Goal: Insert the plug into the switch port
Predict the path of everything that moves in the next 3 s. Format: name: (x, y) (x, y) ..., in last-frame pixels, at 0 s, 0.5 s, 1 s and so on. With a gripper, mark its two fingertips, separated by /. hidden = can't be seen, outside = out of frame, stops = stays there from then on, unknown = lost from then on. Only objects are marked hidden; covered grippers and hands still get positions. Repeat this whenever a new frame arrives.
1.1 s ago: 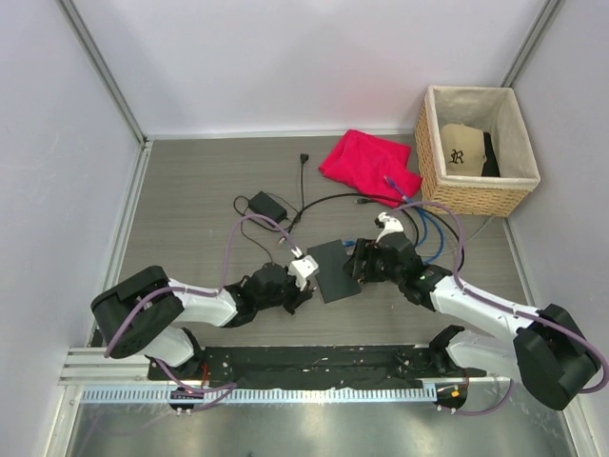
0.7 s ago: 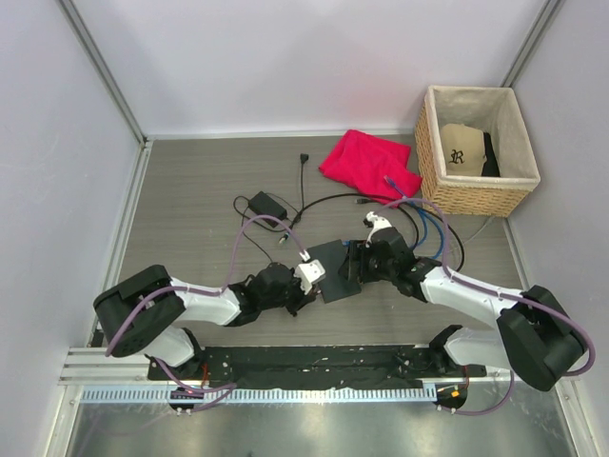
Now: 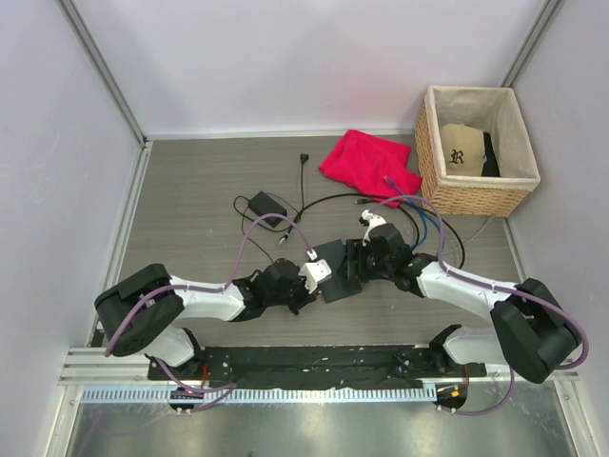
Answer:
robot's left gripper: (315, 297)/(316, 298) (316, 298)/(316, 299) (317, 298)/(317, 298) (322, 294)/(322, 294) (326, 289)/(328, 291) (305, 258)/(329, 278) (211, 212)/(250, 207)
robot's right gripper: (338, 272)/(355, 270) (338, 272)/(354, 270) (338, 272)/(353, 270) (338, 266)/(351, 266) (341, 263)/(357, 263) (370, 243)/(398, 245) (431, 213)/(467, 224)

